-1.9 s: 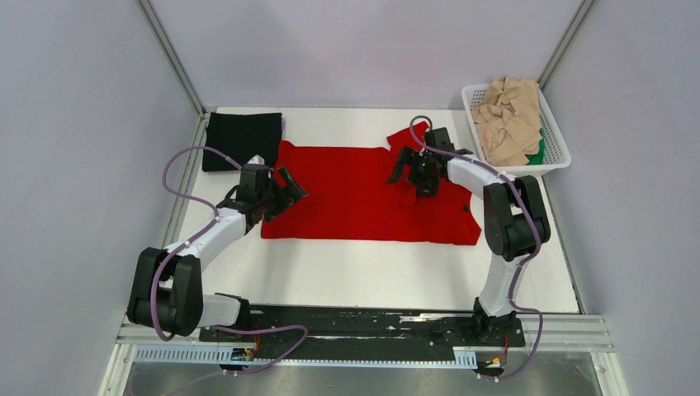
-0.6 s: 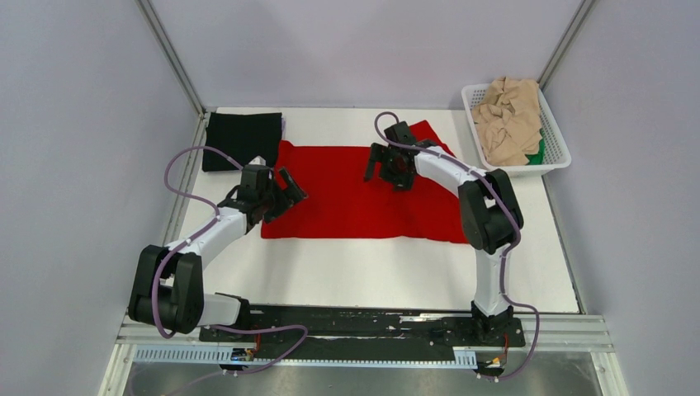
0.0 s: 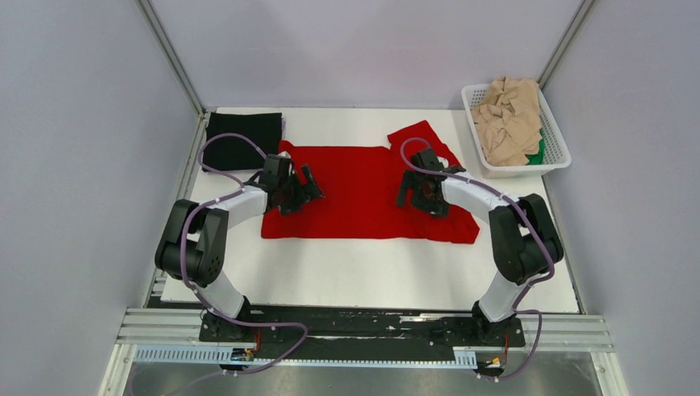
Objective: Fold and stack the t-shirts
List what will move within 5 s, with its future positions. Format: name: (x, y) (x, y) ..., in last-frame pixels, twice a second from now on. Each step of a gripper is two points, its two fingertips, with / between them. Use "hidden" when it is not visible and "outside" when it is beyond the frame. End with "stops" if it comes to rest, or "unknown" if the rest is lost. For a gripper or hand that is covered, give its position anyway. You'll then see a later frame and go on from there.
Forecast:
red t-shirt: (372, 190) (375, 206) (372, 236) stops
robot's left gripper: (301, 208)/(324, 196) (301, 230)/(325, 221) (291, 255)/(316, 244) (279, 241)/(306, 230) (256, 196)/(282, 184) (263, 189)/(285, 182) (271, 187)/(282, 183) (275, 187)/(275, 187) stops
robot's right gripper: (402, 207)/(431, 215) (415, 235)/(445, 245) (411, 263)/(441, 274) (408, 245)/(438, 255) (410, 219)/(439, 225) (409, 223)/(439, 227) (409, 225)/(439, 229) (412, 222)/(443, 227) (414, 166)/(439, 175) (415, 161)/(435, 165) (424, 165)/(429, 166)

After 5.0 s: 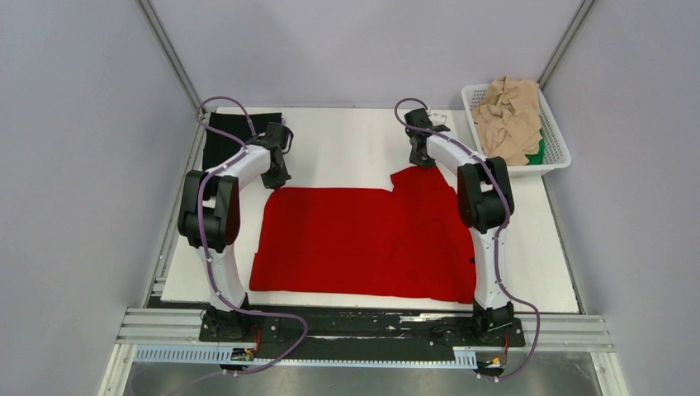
red t-shirt: (372, 238) (372, 240) (371, 241) (370, 249) (370, 258) (370, 258) (369, 257) (363, 233) (364, 213) (371, 208) (371, 208)
robot's left gripper: (277, 187)/(277, 187) (277, 184)/(277, 184) (275, 193)/(275, 193) (271, 208)/(271, 208) (263, 232)/(266, 231) (252, 230)/(281, 217) (295, 250)/(320, 242) (309, 252)/(334, 245) (355, 260)/(380, 260) (363, 260)/(388, 263) (321, 273)/(346, 277)
robot's right gripper: (423, 164)/(429, 166) (434, 171)/(434, 172) (437, 190)/(438, 190) (447, 226)/(448, 226) (444, 267)/(448, 267) (416, 265)/(451, 274) (422, 264)/(448, 286) (420, 202)/(440, 225) (389, 136)/(409, 151) (379, 132)/(402, 140) (401, 191)/(428, 203)

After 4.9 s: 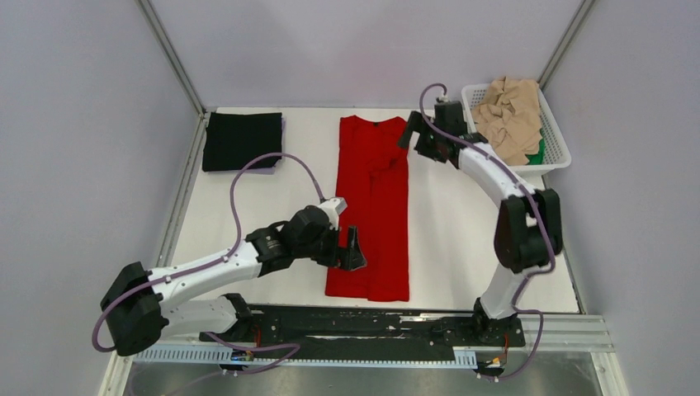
red t-shirt: (371, 208) (371, 208) (371, 208) (371, 206) (372, 194) (372, 181) (372, 174) stops
robot's left gripper: (341, 257)/(365, 263) (314, 288)/(332, 289) (331, 290)/(332, 290) (333, 292)/(333, 292) (347, 254)/(347, 254) (342, 201)/(342, 201) (340, 180)/(340, 180) (336, 173)/(348, 169) (320, 177)/(344, 170) (320, 225)/(339, 218) (335, 220)/(342, 217)
robot's right gripper: (398, 145)/(424, 155) (399, 249)/(424, 260) (401, 292)/(413, 297) (403, 299)/(404, 300) (395, 259)/(395, 259) (402, 207)/(402, 207) (405, 188)/(405, 188) (402, 172)/(406, 175) (404, 171)/(425, 188) (400, 218)/(419, 230) (399, 223)/(409, 229)

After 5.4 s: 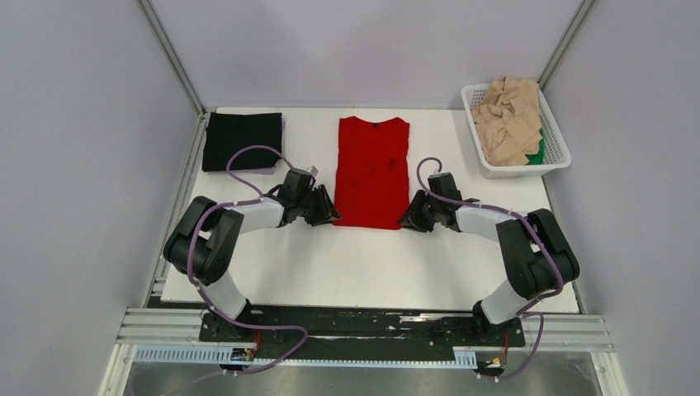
red t-shirt: (372, 173) (373, 176) (367, 202) (363, 209) (362, 201) (363, 197) stops
robot's left gripper: (334, 221)/(341, 218) (337, 224)/(337, 224) (329, 249)/(329, 249) (320, 241)/(320, 241) (318, 192)/(318, 192) (320, 168)/(320, 168) (326, 161)/(327, 161) (316, 162)/(339, 154) (334, 165)/(355, 157) (325, 168)/(348, 160) (334, 181)/(357, 175)
robot's right gripper: (398, 223)/(402, 225) (399, 224)/(400, 224) (401, 254)/(402, 254) (394, 258)/(394, 258) (398, 207)/(399, 207) (398, 183)/(399, 184) (398, 169)/(401, 171) (395, 162)/(414, 176) (380, 159)/(396, 174) (384, 160)/(400, 175) (372, 190)/(389, 202)

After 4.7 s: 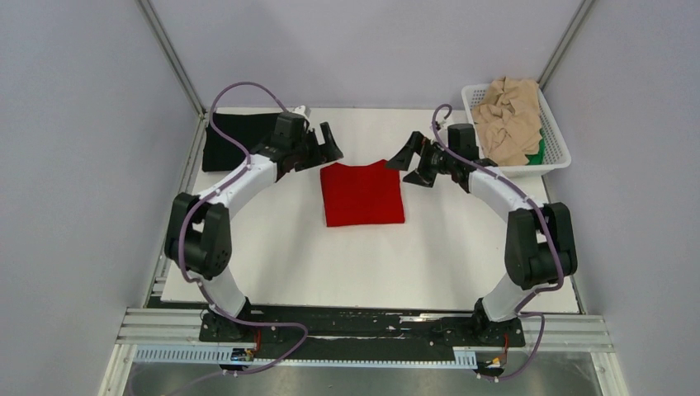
red t-shirt: (362, 194) (364, 196) (365, 202) (365, 207) (367, 206) (365, 199) (331, 170) (286, 136) (273, 116) (262, 113) (252, 125)
robot's left gripper: (319, 163)/(343, 156) (335, 217)/(357, 210) (318, 236)/(342, 231) (311, 212)/(338, 206) (326, 211)/(350, 207) (346, 199)/(346, 199) (309, 157)/(309, 157) (275, 117)/(275, 117) (271, 102)/(271, 102) (256, 94)/(256, 94) (241, 118)/(241, 118)
robot's right gripper: (385, 166)/(402, 179) (377, 206)/(394, 221) (381, 227)/(401, 240) (416, 208)/(440, 223) (428, 217)/(455, 232) (437, 218)/(463, 234) (444, 217)/(471, 234) stops

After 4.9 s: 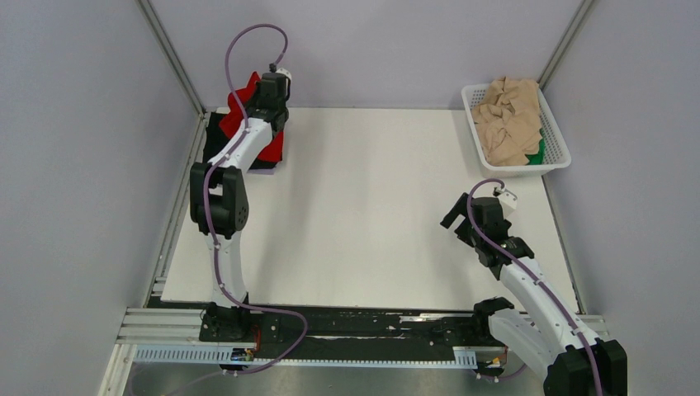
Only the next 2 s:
red t-shirt: (254, 121) (246, 133) stops
robot's left gripper: (245, 107)/(245, 107) (224, 120)/(238, 126) (212, 111)/(238, 115) (246, 146)/(278, 139) (265, 208)/(295, 205)

